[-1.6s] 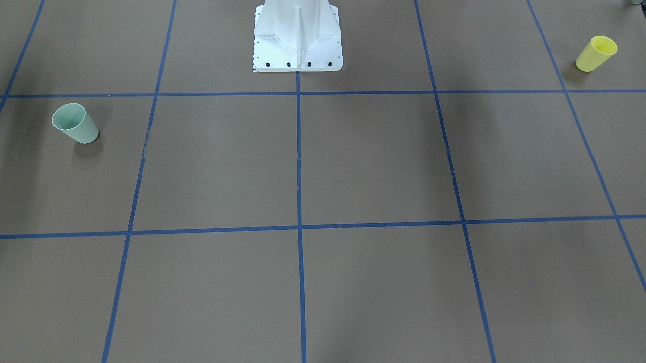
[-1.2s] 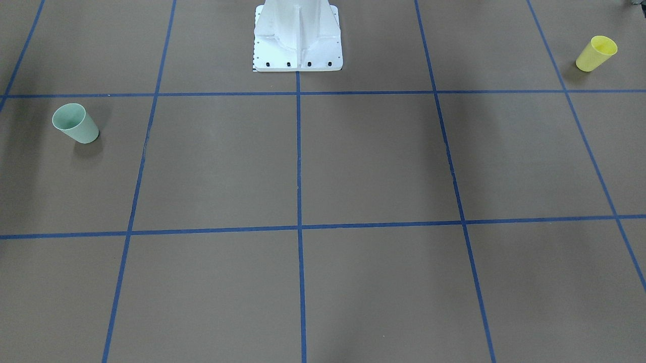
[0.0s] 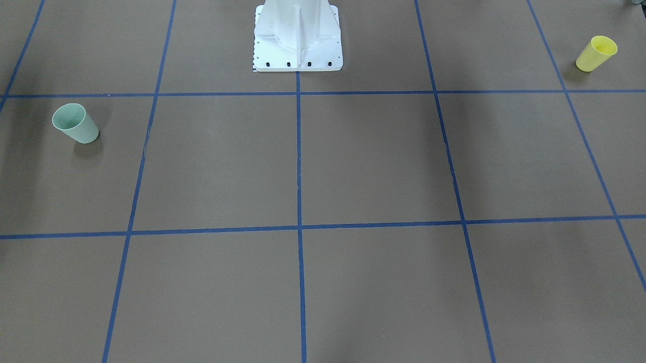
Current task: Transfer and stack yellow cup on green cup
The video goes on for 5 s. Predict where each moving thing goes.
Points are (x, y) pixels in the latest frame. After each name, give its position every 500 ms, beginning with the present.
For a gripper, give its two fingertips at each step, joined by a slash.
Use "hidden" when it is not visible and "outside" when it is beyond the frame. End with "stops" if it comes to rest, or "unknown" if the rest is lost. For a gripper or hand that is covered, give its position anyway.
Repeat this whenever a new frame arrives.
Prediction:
robot's left gripper: outside outside outside outside (621, 137)/(605, 161) (582, 130)/(579, 160) (578, 89)/(586, 119) (587, 56)/(604, 81) (576, 55)/(594, 77) stops

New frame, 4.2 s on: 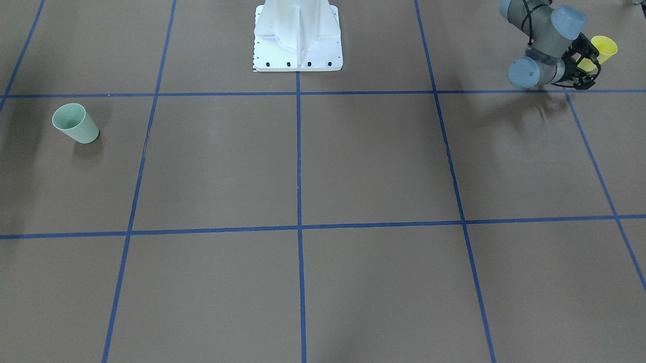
yellow cup: (596, 53) (596, 53) (596, 53) (596, 53) (599, 52) (602, 50) (613, 49) (636, 59) (637, 103) (632, 153) (541, 193)
robot's left gripper: (575, 55)/(593, 77) (575, 55)/(593, 76) (580, 50)/(599, 71) (582, 49)/(601, 69) (585, 47)/(605, 66) (589, 47)/(604, 62) (611, 37)/(623, 53) outside outside/(644, 124) outside/(636, 172) (584, 220)/(558, 234)
robot's right gripper: outside outside outside outside outside outside outside outside outside outside (7, 186)/outside

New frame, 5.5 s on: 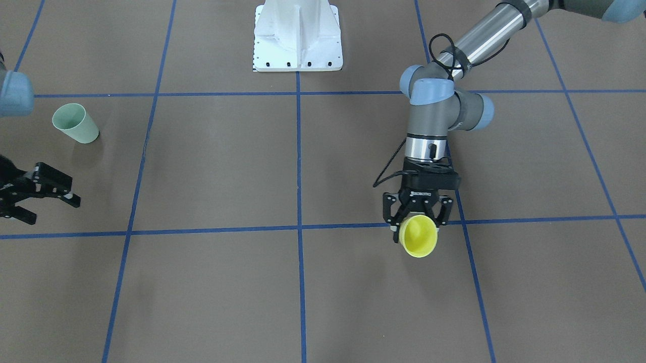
yellow cup: (418, 233) (348, 206) (320, 188) (297, 171) (292, 163) (288, 155) (284, 149) (283, 146) (282, 143) (273, 141) (247, 142)
robot's left gripper: (430, 243)/(401, 242) (354, 223)/(327, 211) (317, 212)/(295, 195) (300, 193)/(283, 174) (291, 178)/(275, 158) (287, 175)/(272, 155) (285, 172)/(269, 151) (282, 170)/(267, 149) (280, 167)/(265, 147) (281, 165)/(262, 139) (282, 159)/(261, 130)
robot's right gripper: (76, 203)/(35, 219) (174, 203)/(134, 217) (233, 186)/(195, 200) (258, 168)/(224, 182) (269, 153)/(238, 168) (276, 146)/(247, 160) (275, 147)/(251, 159) (274, 149)/(256, 158) (272, 150)/(260, 156) (269, 149)/(265, 152) (258, 144)/(256, 145)

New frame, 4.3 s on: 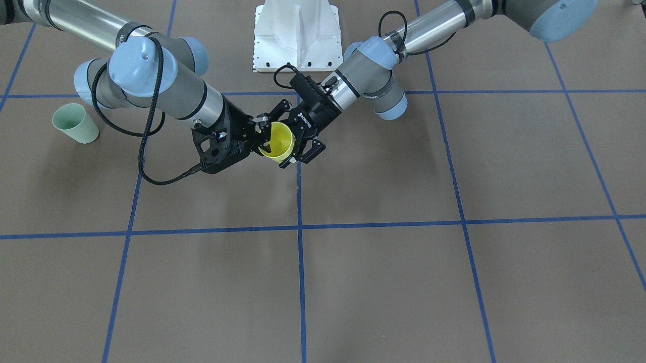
yellow cup: (282, 140) (255, 142) (229, 143) (202, 144) (131, 128) (69, 115) (64, 112) (58, 109) (56, 105) (57, 105) (62, 110)
robot's left gripper: (279, 165)/(263, 143) (283, 161)/(261, 133) (283, 156)/(261, 127) (291, 162)/(267, 134) (327, 195)/(295, 175) (395, 248)/(355, 237) (465, 278)/(419, 272) (473, 278)/(428, 274) stops
robot's right gripper: (270, 150)/(265, 152) (263, 145)/(261, 146) (247, 143)/(246, 144) (184, 151)/(183, 151) (101, 137)/(100, 138) (54, 112)/(53, 112) (40, 106)/(38, 106) (41, 106)/(40, 106) stops

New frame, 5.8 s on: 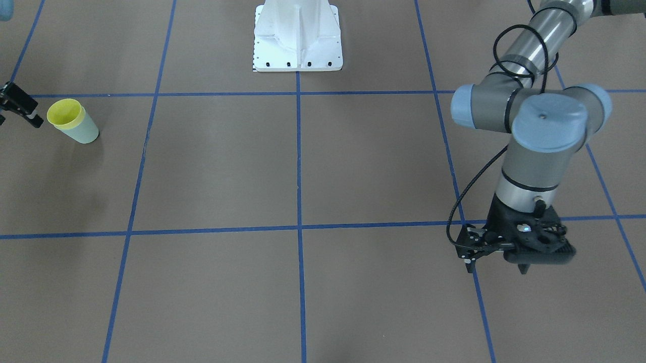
robot's left gripper: (520, 269)/(471, 267) (613, 224)/(561, 217) outside/(614, 168) outside/(645, 155) outside outside stops
robot's right gripper: (42, 126)/(6, 124) (15, 171)/outside outside outside outside outside outside outside outside outside outside

